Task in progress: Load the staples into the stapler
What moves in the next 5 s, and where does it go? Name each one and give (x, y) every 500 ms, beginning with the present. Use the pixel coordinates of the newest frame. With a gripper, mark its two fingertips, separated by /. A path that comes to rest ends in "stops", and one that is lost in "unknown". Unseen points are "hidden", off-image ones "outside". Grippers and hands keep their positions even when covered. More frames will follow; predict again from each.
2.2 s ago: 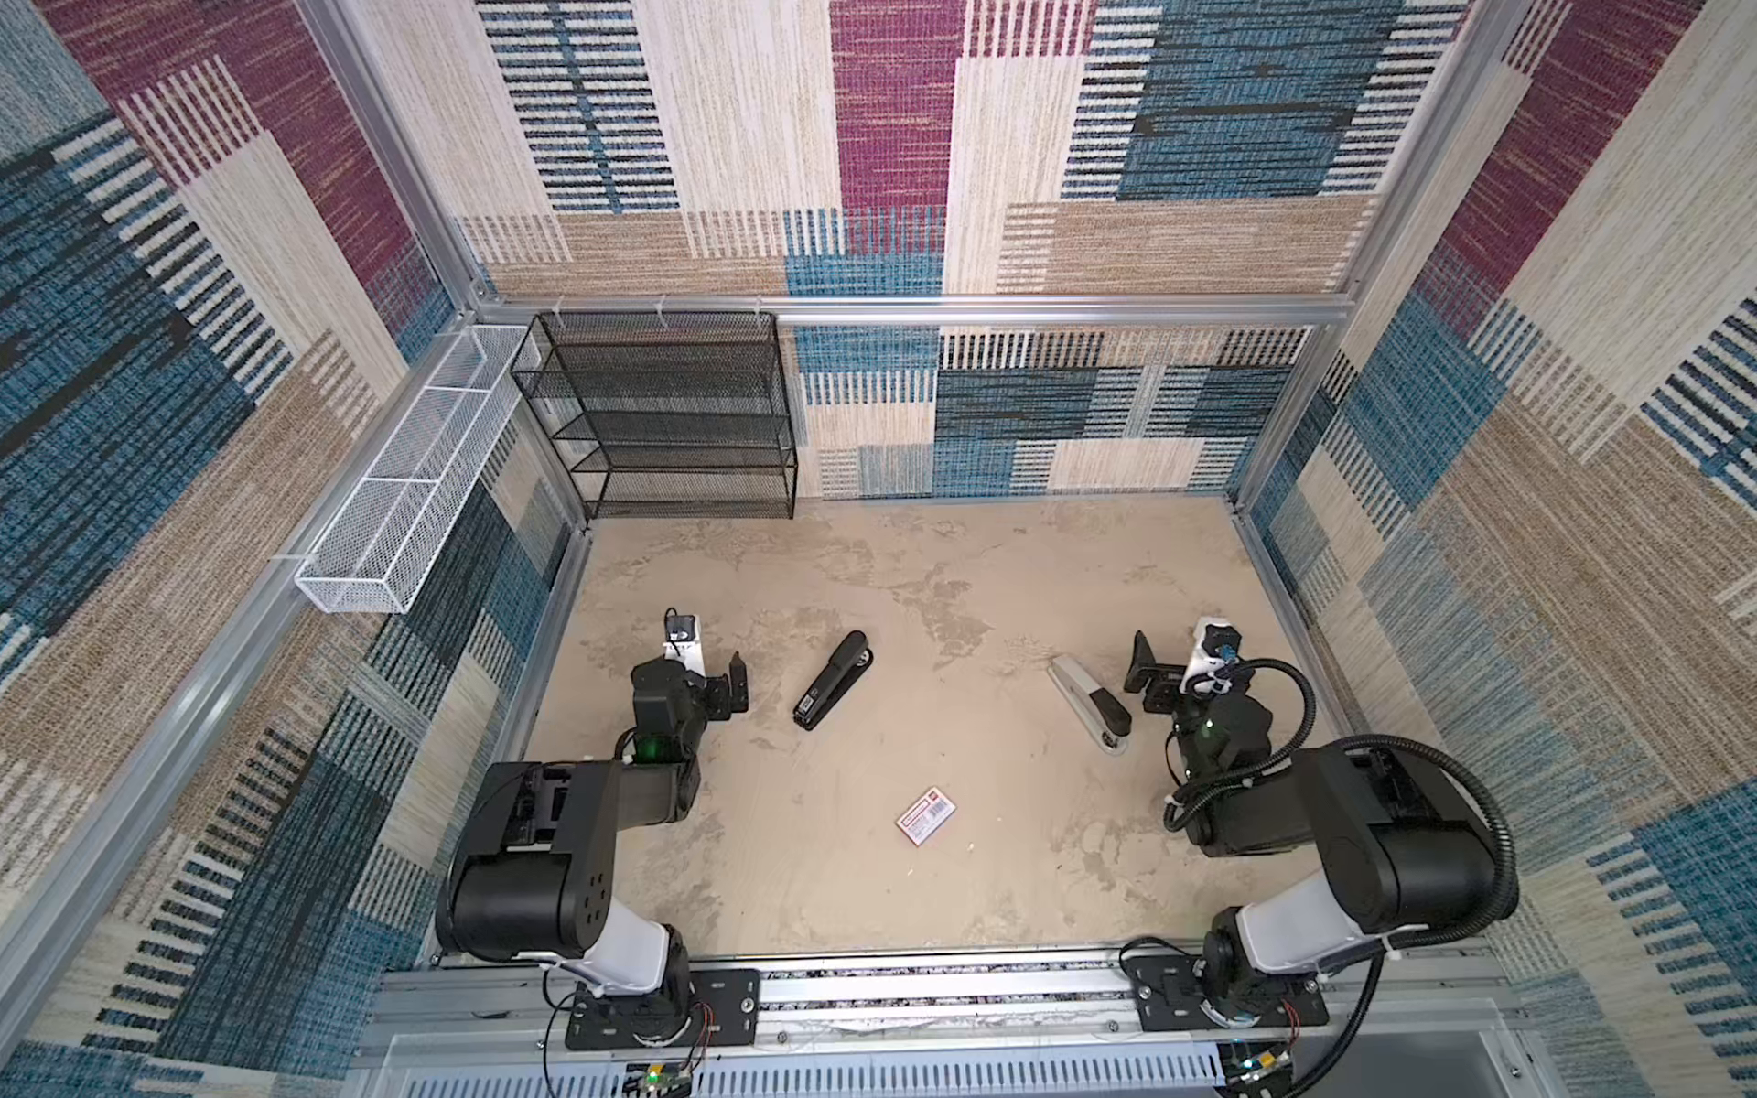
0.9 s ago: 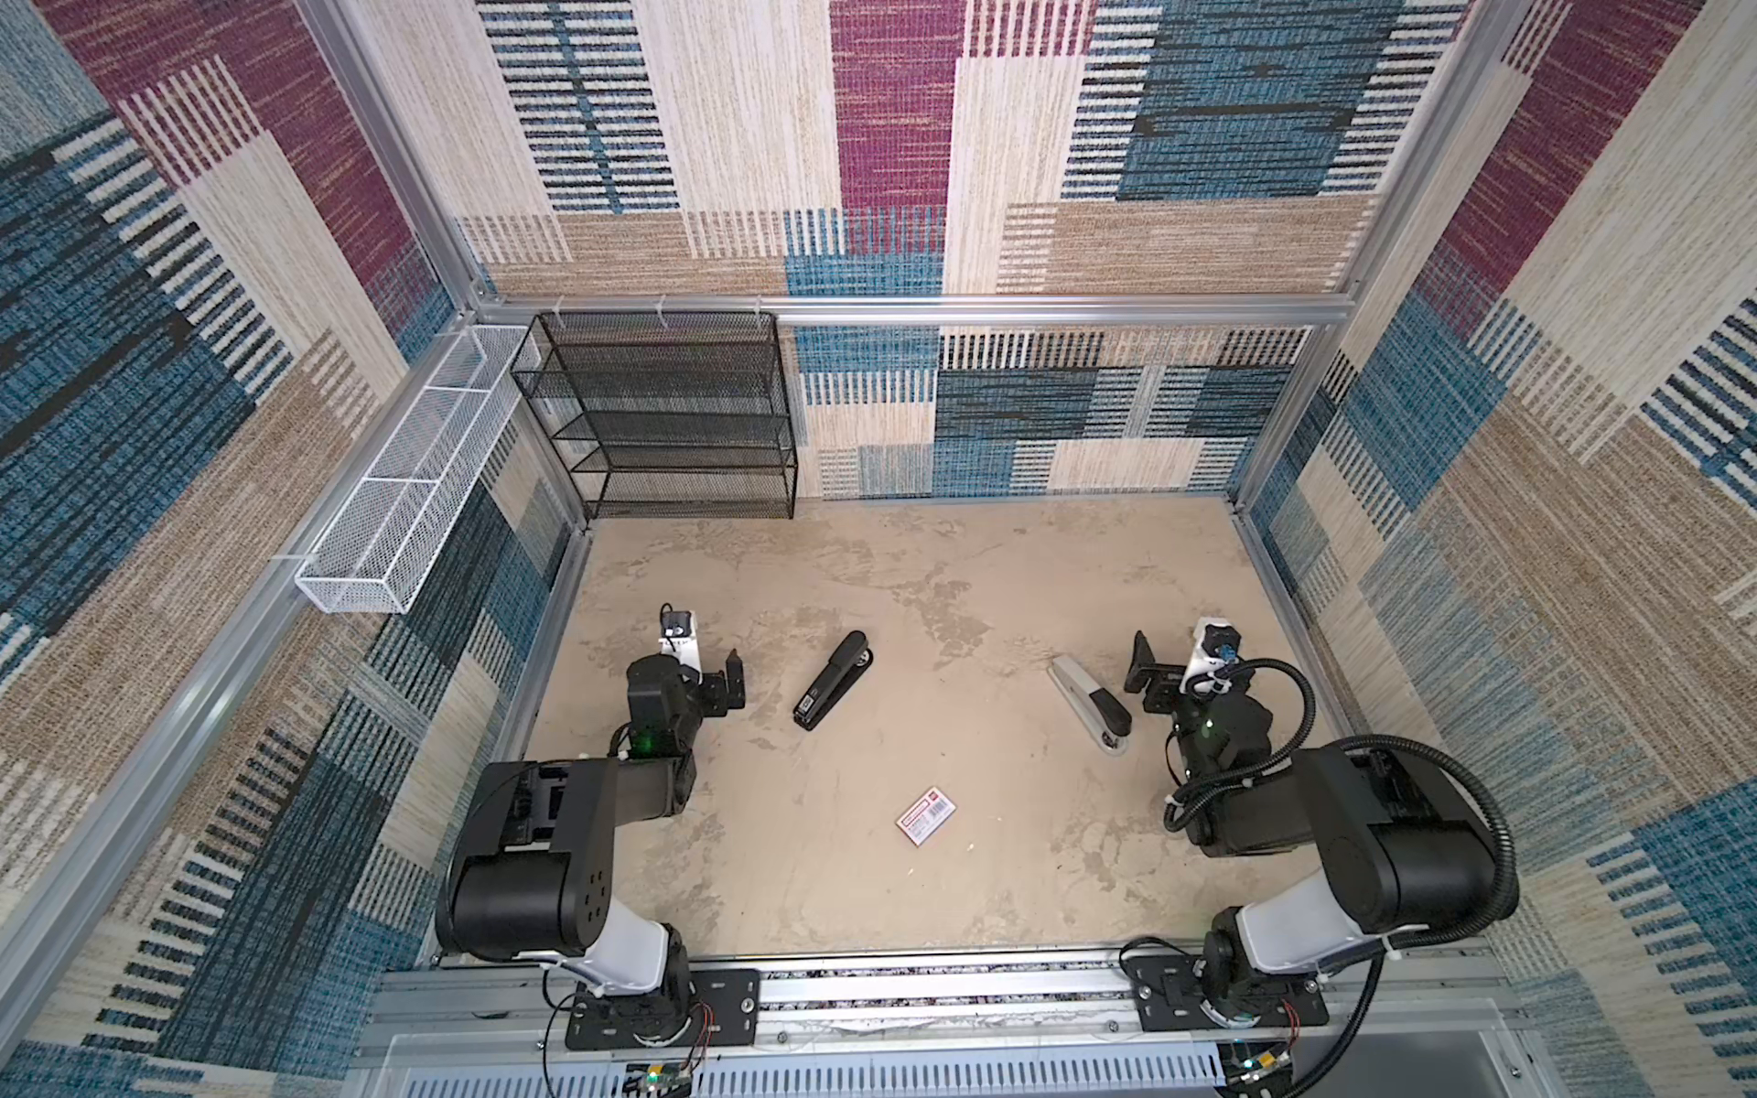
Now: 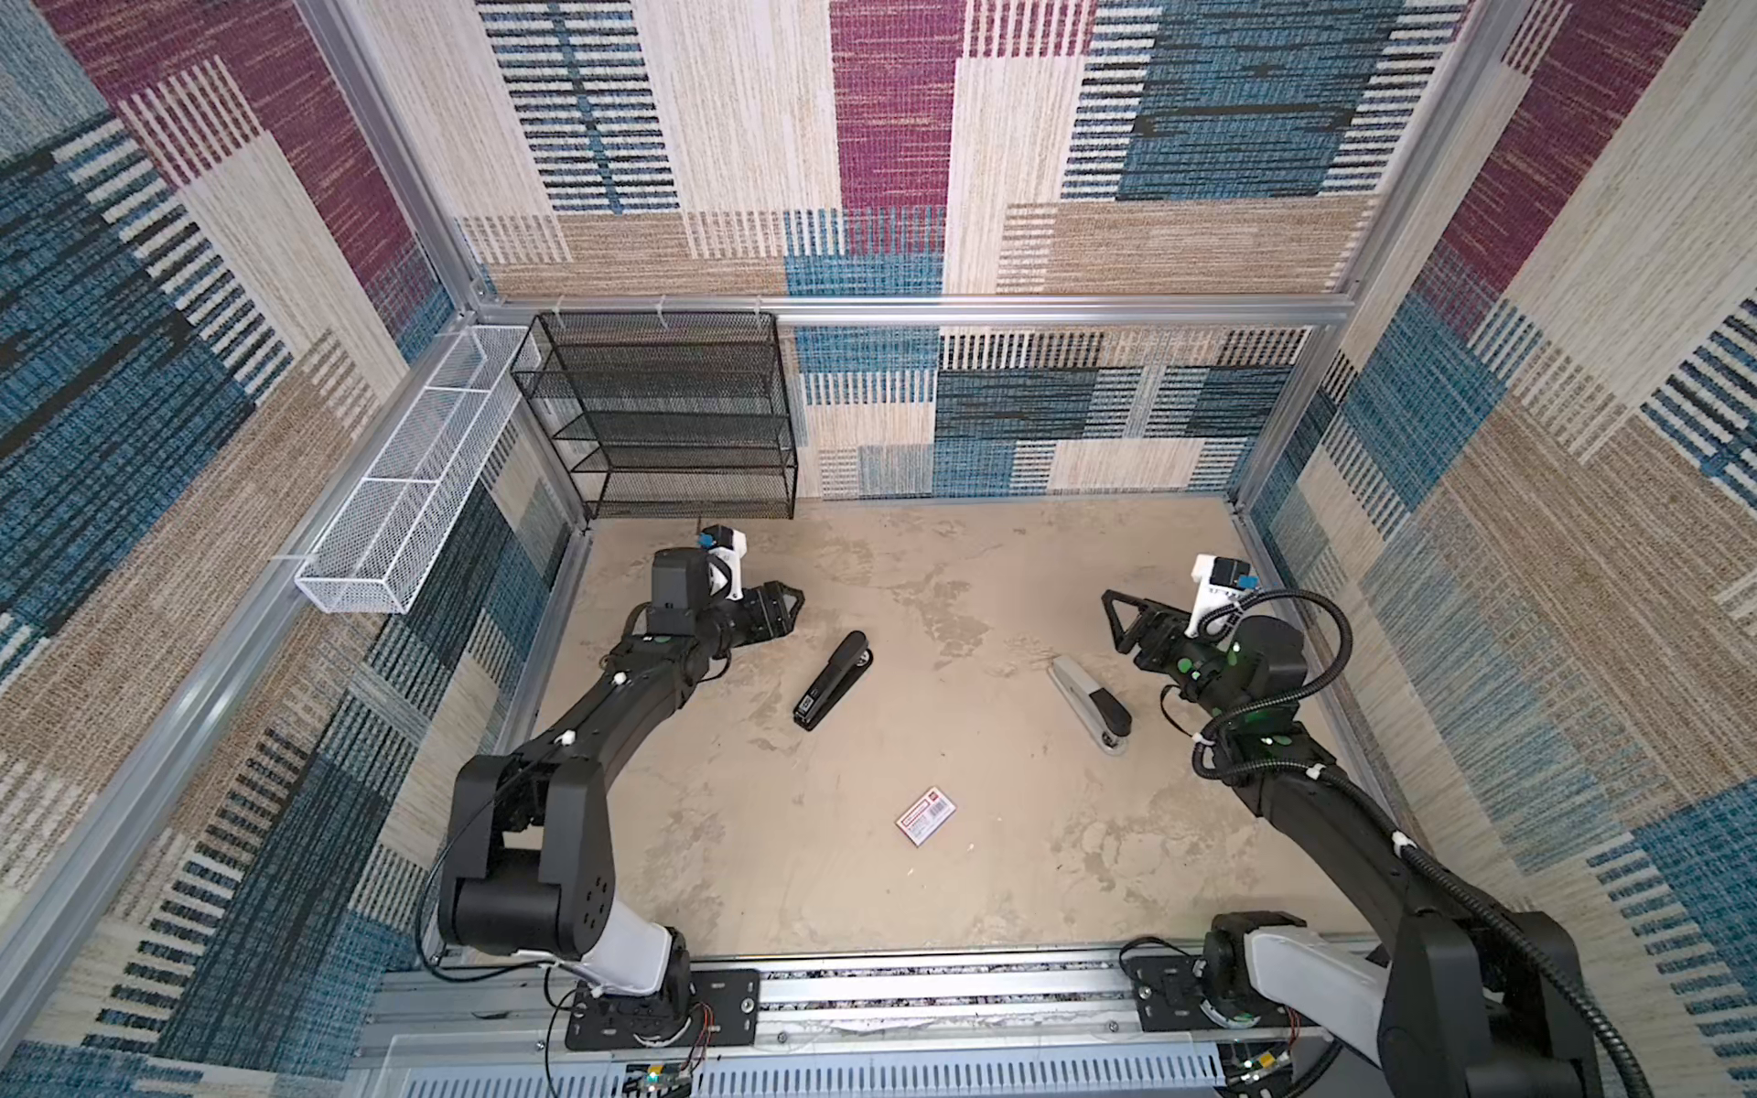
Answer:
black stapler: (832, 678) (832, 678) (844, 688) (853, 684) (862, 691) (867, 697) (870, 698) (870, 690) (872, 683) (881, 675) (889, 676)
robot's left gripper: (764, 606)/(803, 597) (828, 633)/(869, 637) (850, 649)/(868, 654) (858, 641)/(875, 646) (871, 647)/(889, 654) (877, 651)/(894, 659) (876, 652)/(893, 660) (877, 645)/(894, 653) (870, 644)/(888, 651) (856, 643)/(875, 651) (832, 688)/(851, 697)
robot's right gripper: (1106, 594)/(1140, 603) (1064, 653)/(1095, 659) (1052, 661)/(1079, 667) (1007, 652)/(1021, 655) (928, 624)/(937, 630) (898, 638)/(904, 643) (899, 638)/(904, 643) (898, 644)/(904, 648) (893, 640)/(893, 640) (926, 626)/(927, 627) (942, 619)/(943, 621)

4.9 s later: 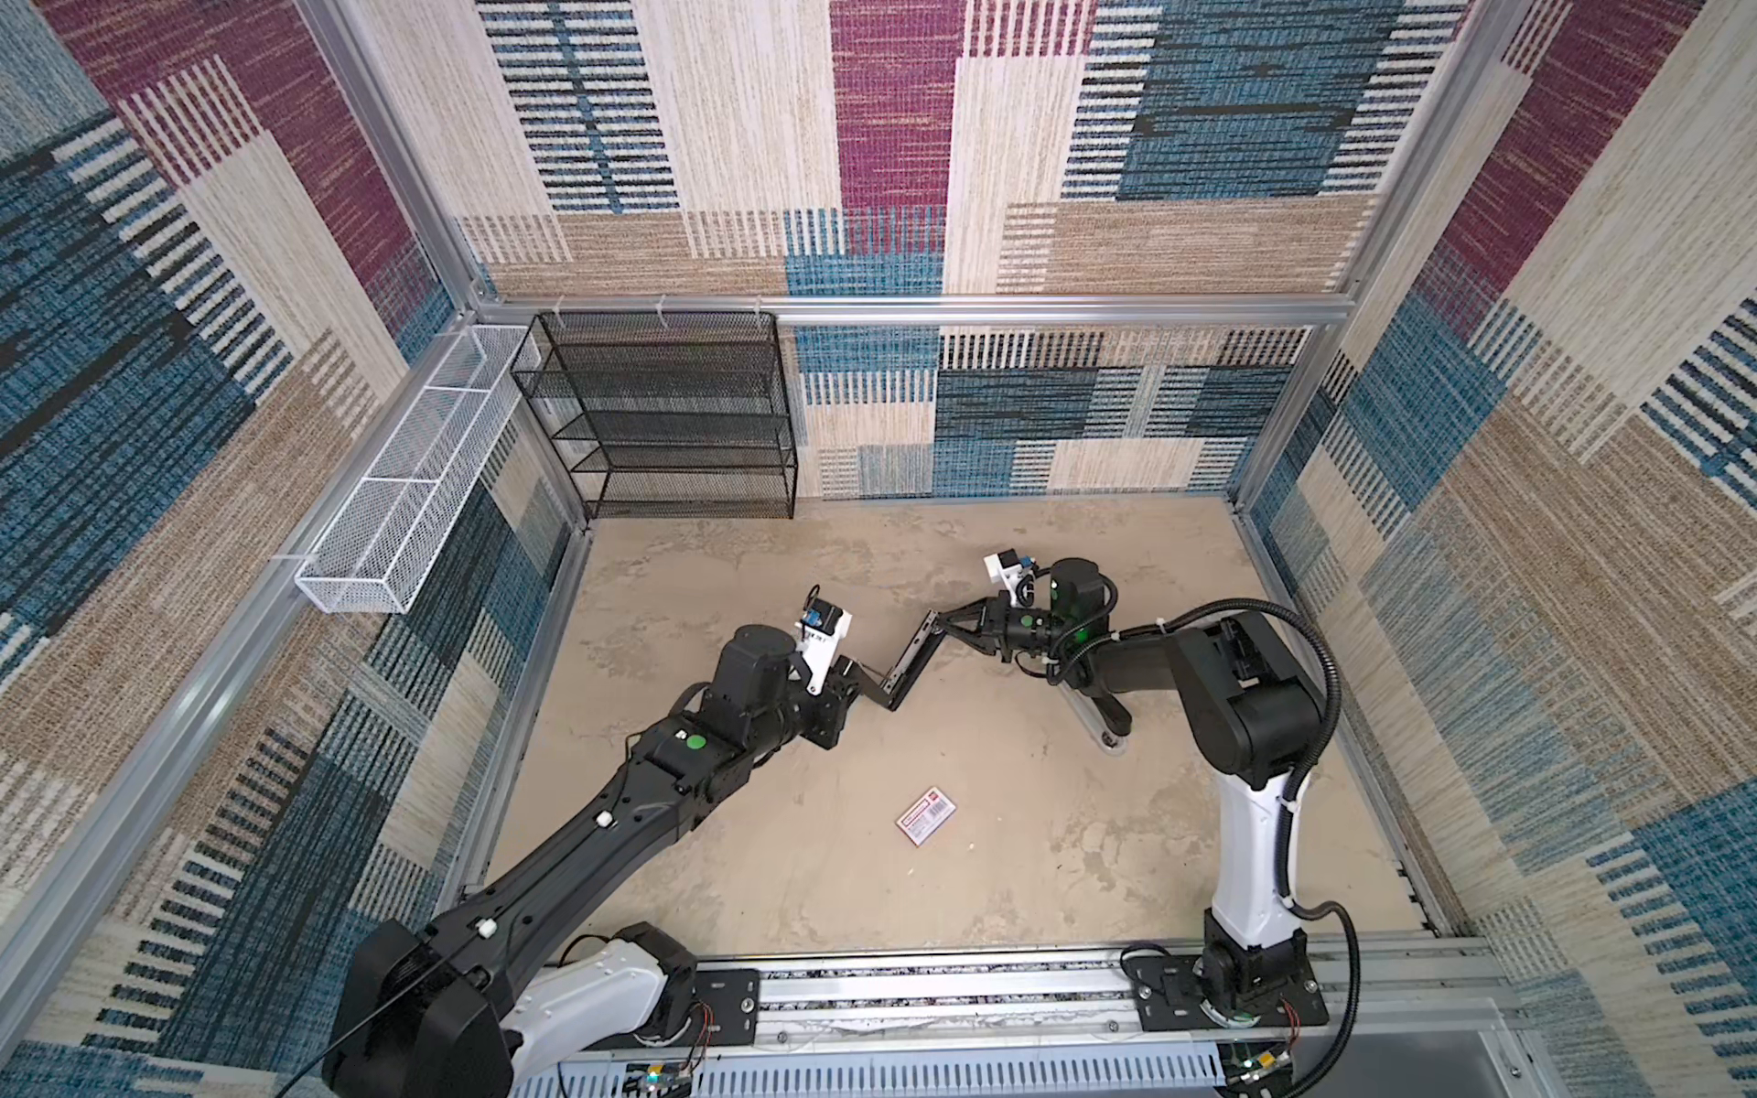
black stapler: (887, 675) (893, 679) (899, 680) (902, 679) (895, 686) (889, 692) (884, 697) (885, 695) (888, 689) (883, 703) (881, 711)
robot's left gripper: (839, 674)/(858, 683) (834, 699)/(852, 708) (844, 711)/(862, 720) (850, 719)/(868, 729) (844, 728)/(862, 737) (815, 741)/(850, 754) (804, 752)/(844, 762) (820, 756)/(859, 768) (795, 727)/(836, 737) (796, 679)/(836, 689) (801, 691)/(850, 693)
robot's right gripper: (941, 619)/(942, 621) (946, 615)/(947, 617) (959, 617)/(960, 619) (963, 615)/(963, 617) (976, 592)/(979, 600) (981, 576)/(989, 589) (920, 575)/(936, 580) (903, 589)/(919, 592) (923, 636)/(937, 637) (947, 701)/(961, 702) (938, 711)/(954, 712)

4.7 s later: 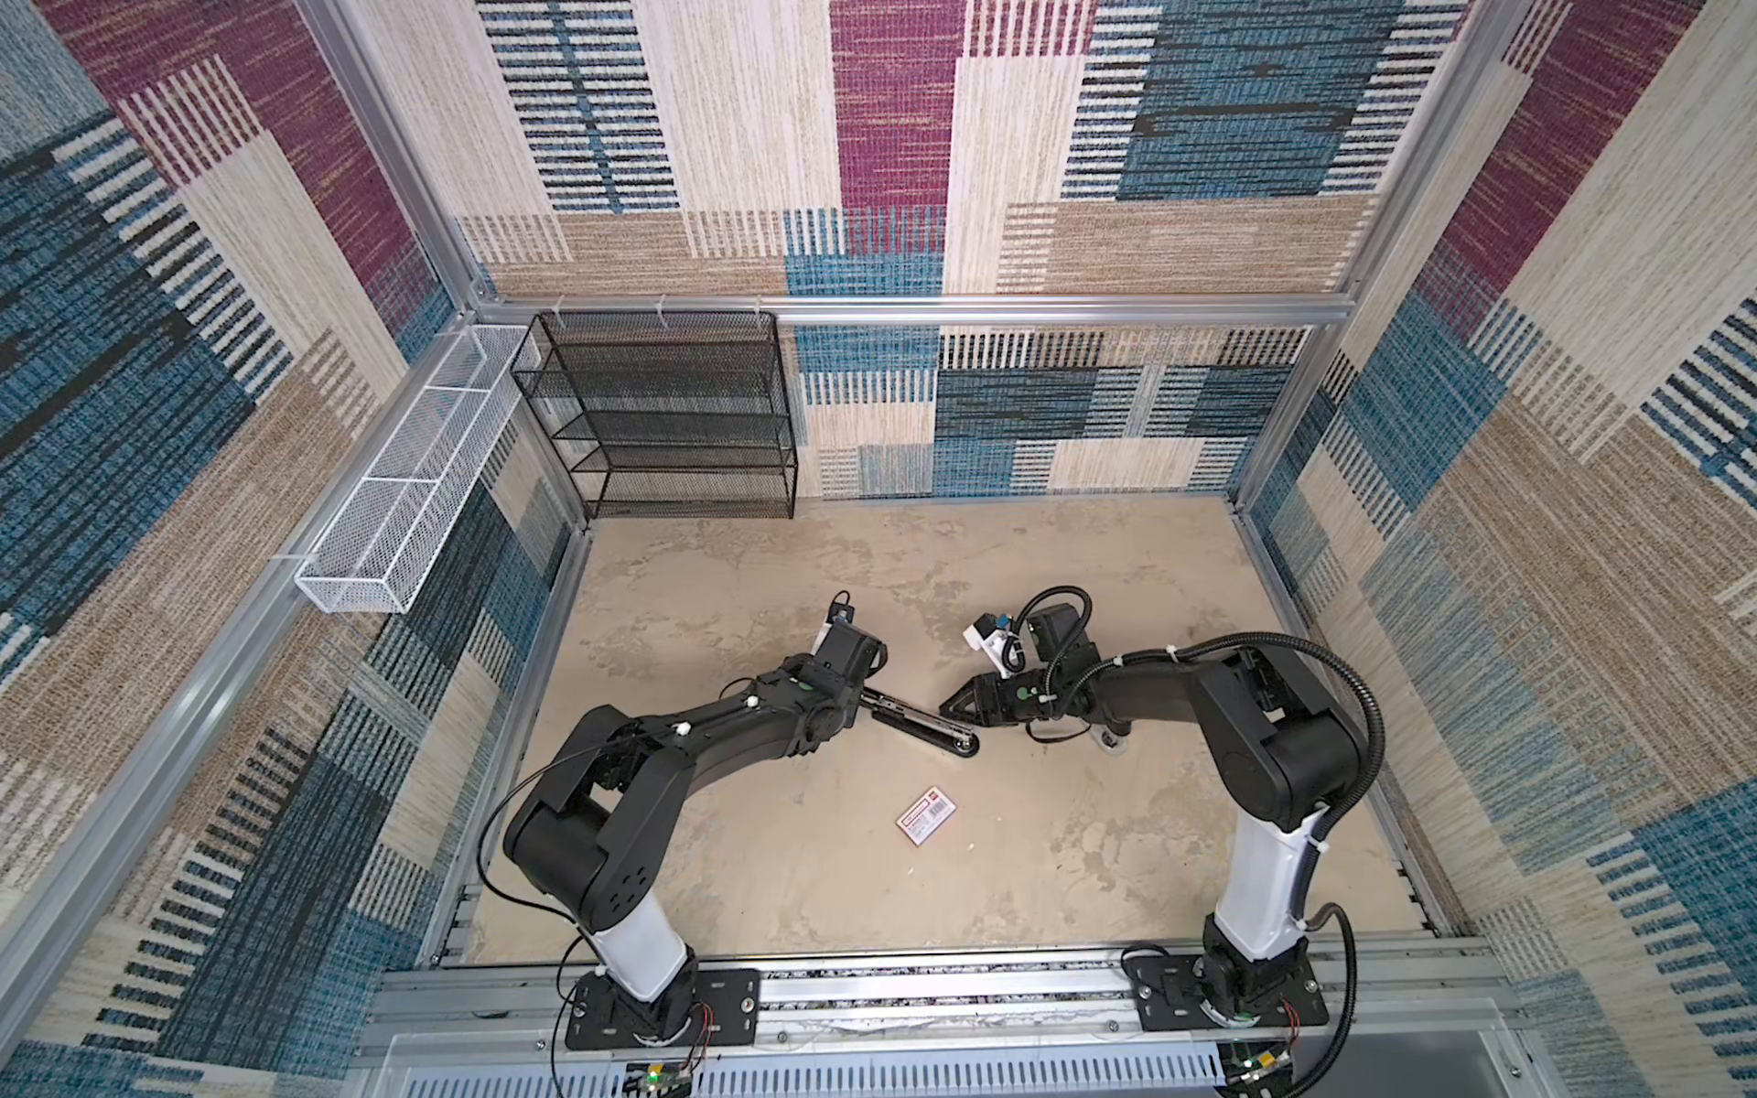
black stapler: (881, 708) (881, 712) (885, 712) (895, 699) (891, 676) (835, 655) stops
grey stapler: (1090, 700) (1090, 700) (1090, 700) (1090, 700) (1090, 700) (1090, 700) (1090, 700) (1069, 704) (1032, 706) (996, 703) (992, 704)
robot's left gripper: (797, 676)/(838, 686) (818, 704)/(867, 699) (866, 725)/(912, 706) (885, 697)/(924, 684) (889, 663)/(909, 664) (822, 645)/(843, 649) (809, 646)/(847, 652) (816, 680)/(857, 681) (817, 687)/(858, 684) (846, 667)/(884, 665) (906, 685)/(947, 687)
robot's right gripper: (942, 713)/(955, 713) (942, 696)/(960, 695) (971, 682)/(998, 681) (989, 688)/(1016, 687) (1002, 684)/(1029, 685) (1010, 673)/(1039, 674) (1058, 659)/(1109, 667) (1052, 683)/(1082, 687) (973, 678)/(996, 676) (961, 657)/(1001, 650) (1018, 701)/(1058, 703)

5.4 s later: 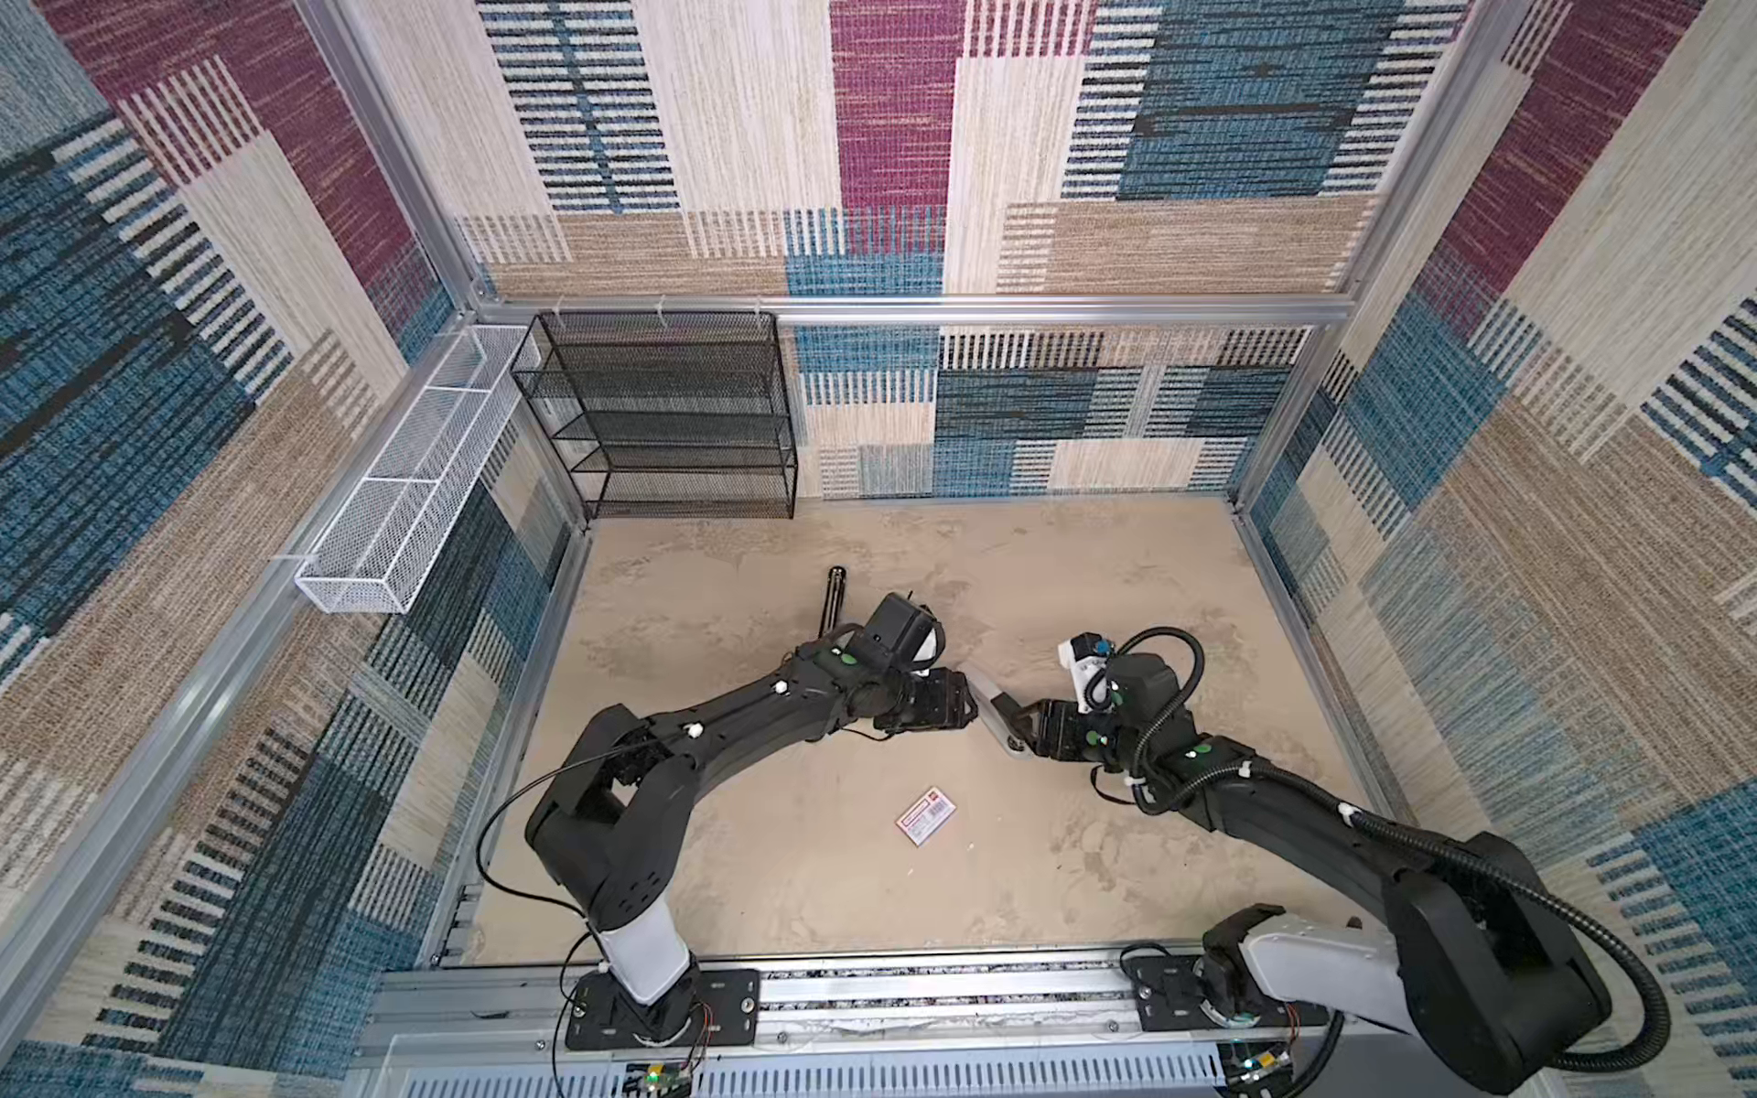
robot's left gripper: (933, 715)/(975, 711) (943, 681)/(986, 689) (976, 679)/(1016, 702) (979, 700)/(1011, 733) (994, 688)/(994, 732) (1003, 693)/(993, 735) (1019, 710)/(1007, 747) (1018, 718)/(1012, 736) stops
robot's right gripper: (1008, 719)/(1038, 721) (1014, 699)/(1045, 701) (1053, 727)/(1088, 739) (1056, 731)/(1092, 746) (1058, 736)/(1093, 750) (1059, 750)/(1093, 763) (1055, 756)/(1088, 770) (1050, 762)/(1078, 777) (1044, 754)/(1069, 769) (1040, 753)/(1058, 766) (1031, 737)/(1042, 747)

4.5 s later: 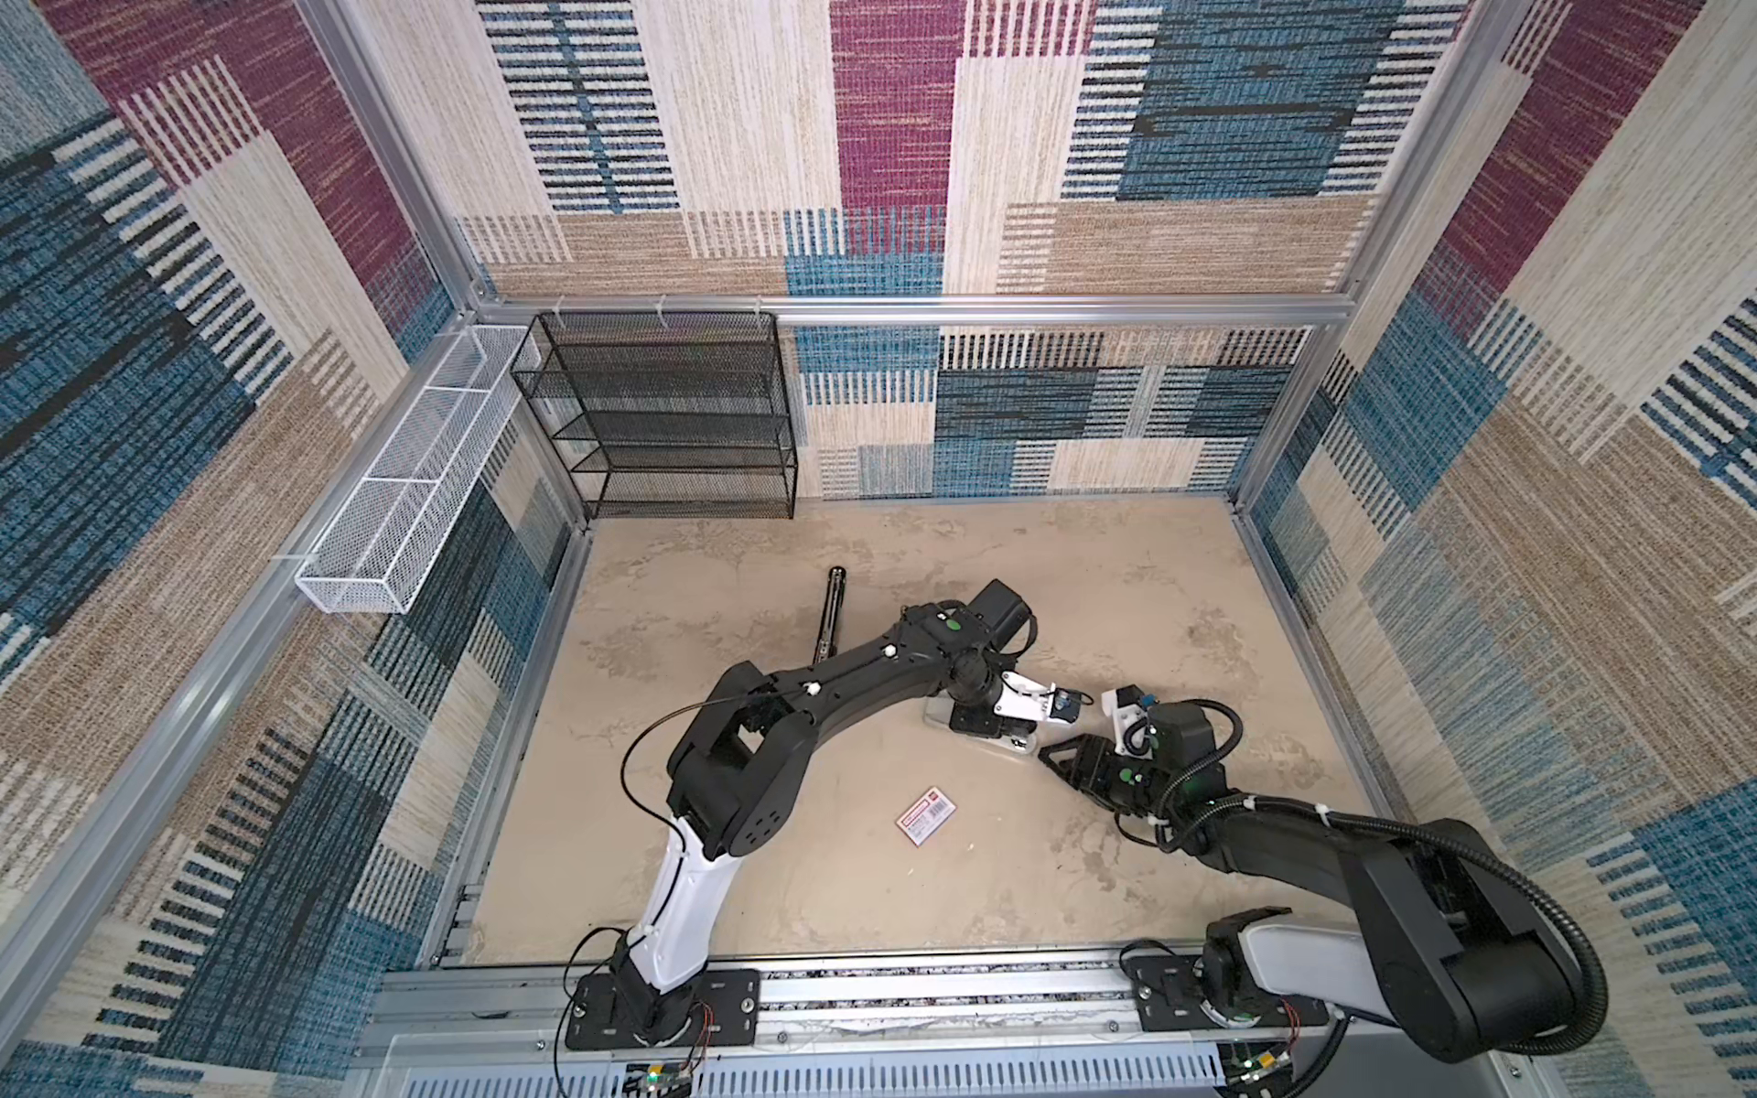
robot's left gripper: (1013, 712)/(1009, 731) (1013, 709)/(1010, 729) (998, 705)/(997, 725) (981, 690)/(983, 709) (935, 676)/(942, 693) (912, 682)/(921, 697) (897, 699)/(907, 715) (885, 720)/(895, 736) (866, 728)/(882, 747) (822, 702)/(873, 739) (850, 669)/(903, 706)
robot's right gripper: (1041, 754)/(1059, 767) (1032, 738)/(1043, 748) (1027, 732)/(1027, 733) (1033, 727)/(1034, 729) (1045, 728)/(1047, 730) (1055, 733)/(1056, 735) (1053, 729)/(1055, 731) (1054, 731)/(1055, 733) (1057, 731)/(1059, 733) (1078, 725)/(1080, 727) (1093, 721)/(1110, 737)

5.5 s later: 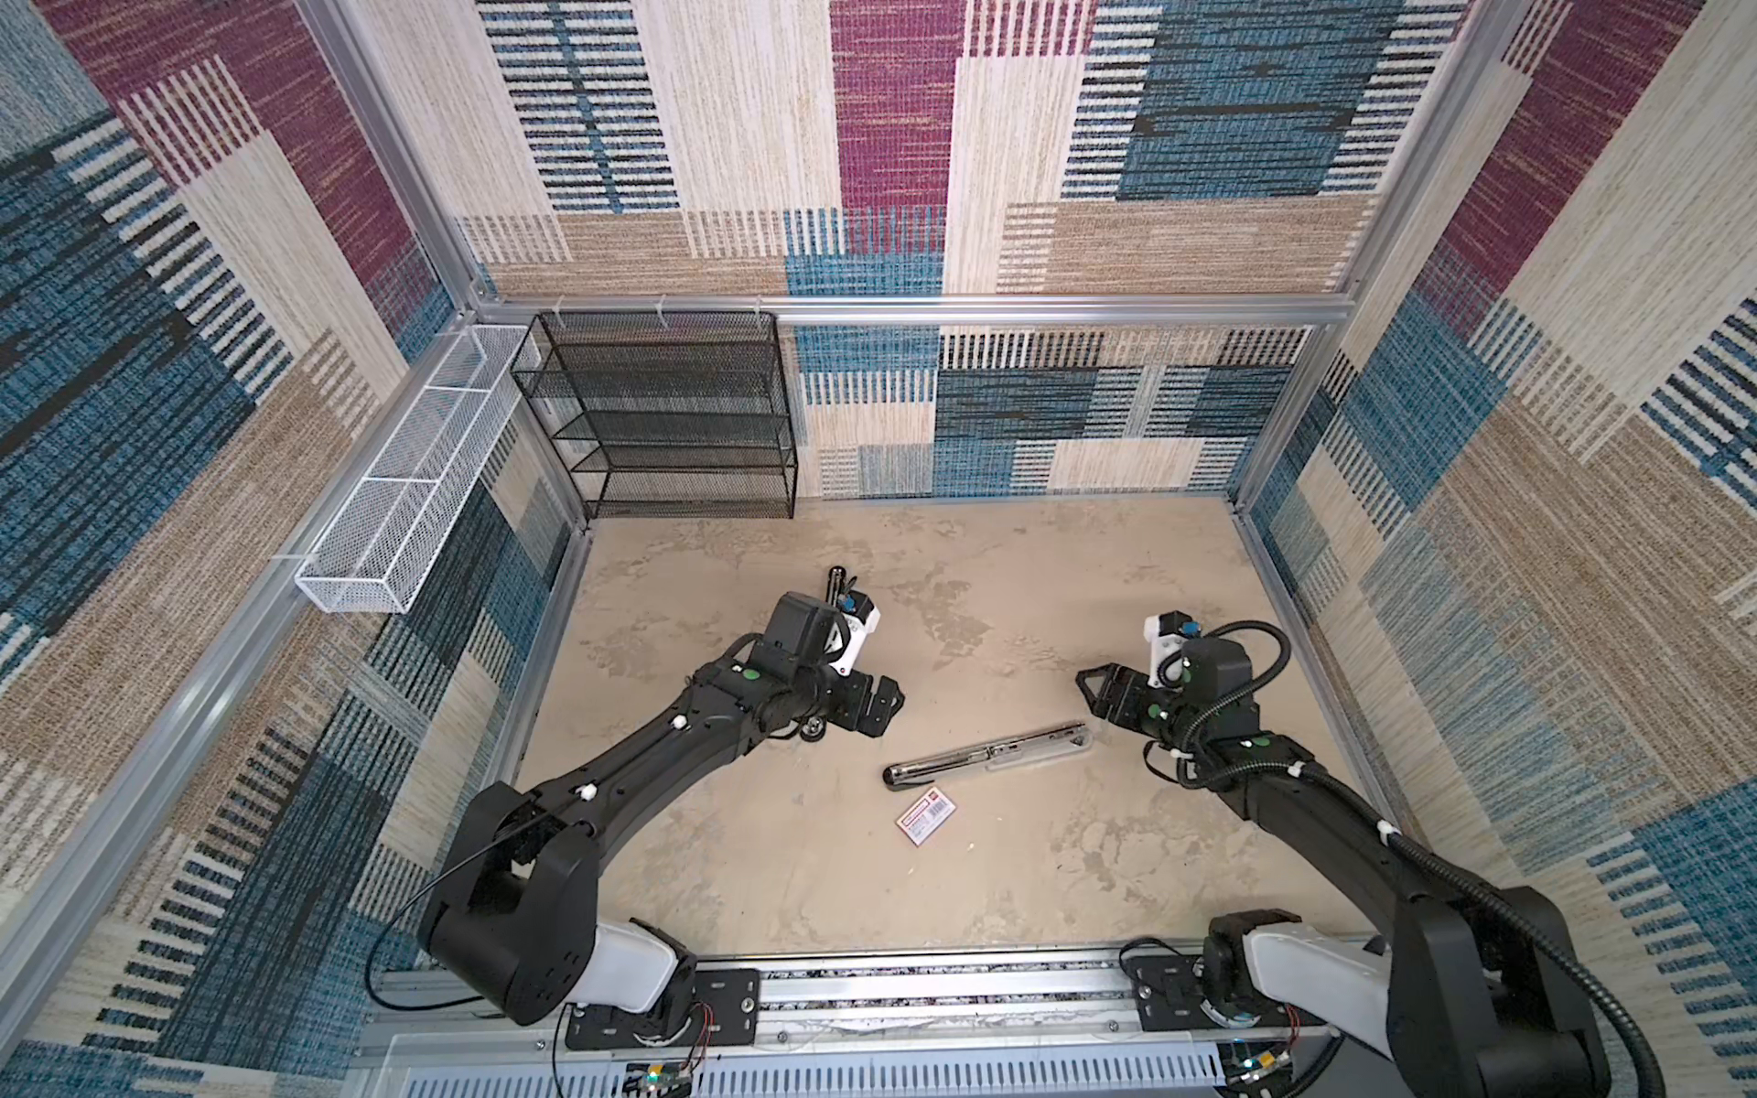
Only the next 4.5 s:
grey stapler: (986, 755) (986, 755) (986, 755) (997, 737) (1004, 727) (992, 719) (968, 683) (953, 652) stops
robot's left gripper: (843, 679)/(902, 702) (835, 773)/(893, 787) (857, 803)/(893, 812) (893, 729)/(924, 737) (879, 681)/(921, 689) (789, 705)/(842, 704) (756, 729)/(824, 719) (752, 725)/(806, 703) (781, 719)/(822, 704) (830, 824)/(864, 817)
robot's right gripper: (1078, 677)/(1114, 690) (1015, 702)/(1051, 705) (1013, 708)/(1047, 711) (1023, 718)/(1058, 721) (1003, 726)/(1038, 727) (969, 717)/(992, 713) (948, 654)/(962, 655) (940, 627)/(955, 629) (943, 613)/(974, 617) (971, 721)/(992, 719)

